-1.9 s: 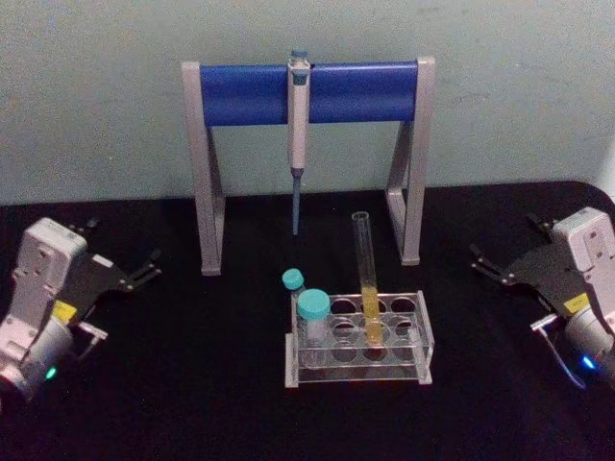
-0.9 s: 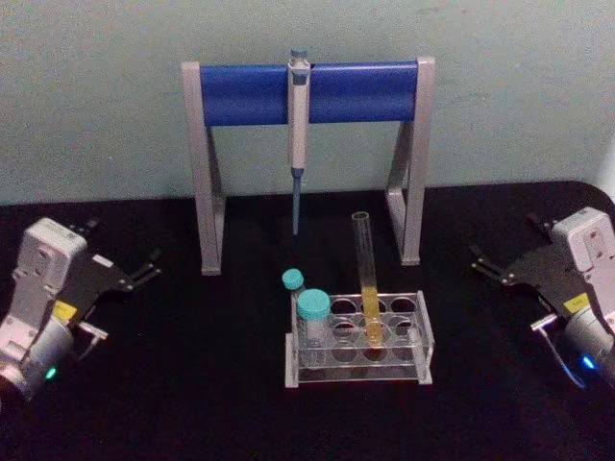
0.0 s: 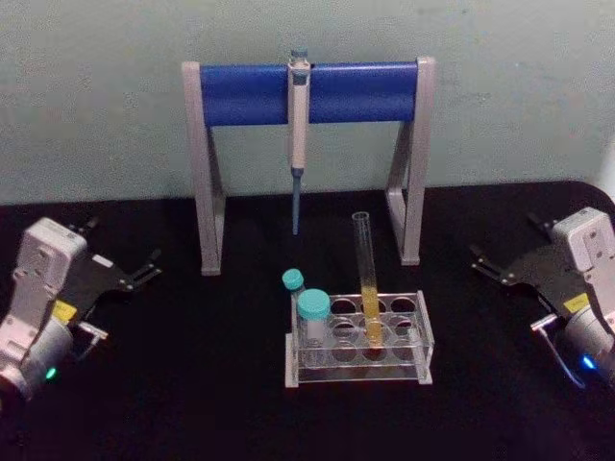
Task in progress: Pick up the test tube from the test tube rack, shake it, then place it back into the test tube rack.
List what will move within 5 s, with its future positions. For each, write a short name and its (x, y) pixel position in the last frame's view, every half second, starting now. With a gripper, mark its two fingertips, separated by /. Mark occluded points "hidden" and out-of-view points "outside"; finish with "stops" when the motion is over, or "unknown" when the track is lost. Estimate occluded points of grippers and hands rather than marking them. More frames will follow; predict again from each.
robot's right gripper: (477, 246)/(532, 216) (477, 246)/(532, 216) (477, 246)/(532, 216) (442, 253)/(495, 222) (393, 264)/(437, 231) (356, 274)/(395, 238) (337, 276)/(374, 241) (334, 273)/(371, 238) (337, 269)/(367, 241) (347, 261)/(359, 250) (349, 260)/(358, 252)

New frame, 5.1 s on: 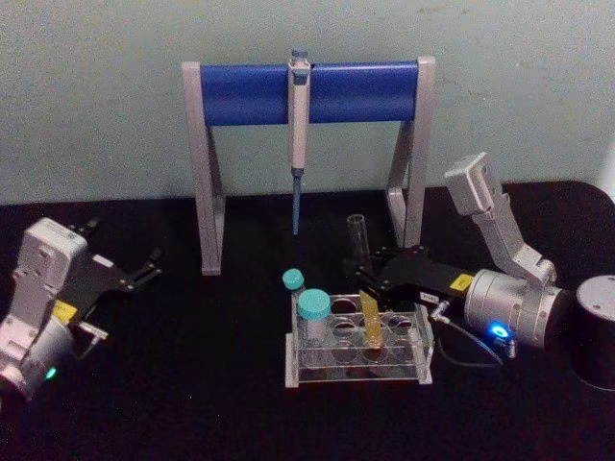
glass test tube with yellow liquid: (365, 282) (374, 268) (375, 244) (371, 214) (386, 203) (392, 232) (366, 226) (364, 210) (370, 213) (368, 228) (366, 244)
robot's right gripper: (349, 260)/(358, 252) (359, 247)/(368, 239) (371, 216)/(381, 207) (361, 188)/(371, 178) (371, 181)/(381, 171) (387, 211)/(397, 201) (343, 212)/(353, 202) (354, 184)/(364, 175) (366, 181)/(377, 173) (396, 196)/(406, 187) (362, 228)/(372, 218)

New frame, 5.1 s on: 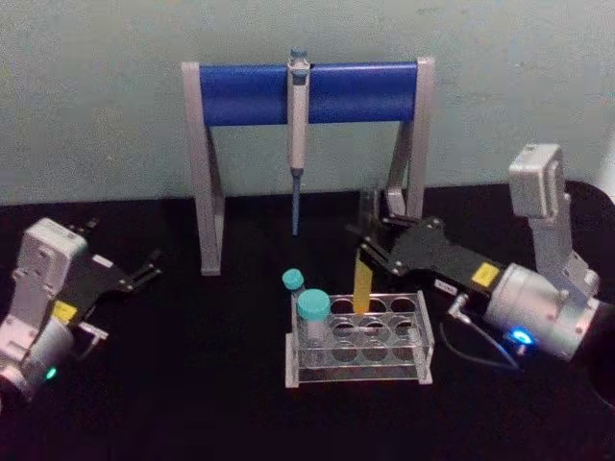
glass test tube with yellow liquid: (365, 247) (370, 232) (374, 217) (385, 209) (404, 233) (370, 248) (371, 218) (379, 216) stops
robot's right gripper: (353, 225)/(363, 215) (351, 190)/(361, 181) (363, 185)/(373, 176) (375, 184)/(385, 175) (399, 216)/(409, 207) (352, 224)/(362, 215) (362, 195)/(372, 186) (368, 194)/(378, 185) stops

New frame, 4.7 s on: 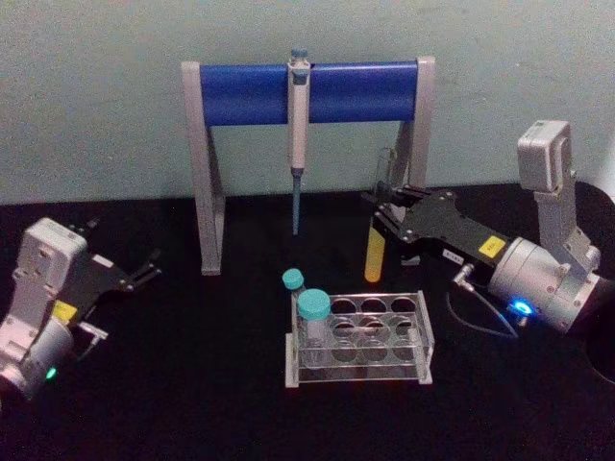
glass test tube with yellow liquid: (380, 215) (384, 220) (387, 240) (385, 249) (382, 257) (380, 266) (378, 276) (376, 285) (372, 284) stops
robot's right gripper: (368, 194)/(378, 185) (371, 196)/(382, 187) (375, 220)/(385, 211) (374, 229)/(384, 219) (372, 228)/(381, 219) (369, 242)/(379, 234) (366, 254)/(376, 246) (365, 265)/(374, 257) (366, 265)/(375, 257) (358, 271)/(379, 252) (350, 278)/(388, 245)

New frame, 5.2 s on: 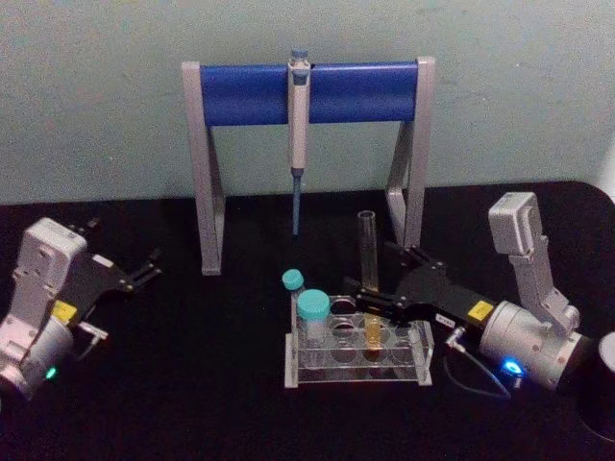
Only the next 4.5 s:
robot's right gripper: (350, 279)/(389, 245) (404, 272)/(450, 240) (446, 276)/(501, 254) (442, 299)/(494, 279) stops

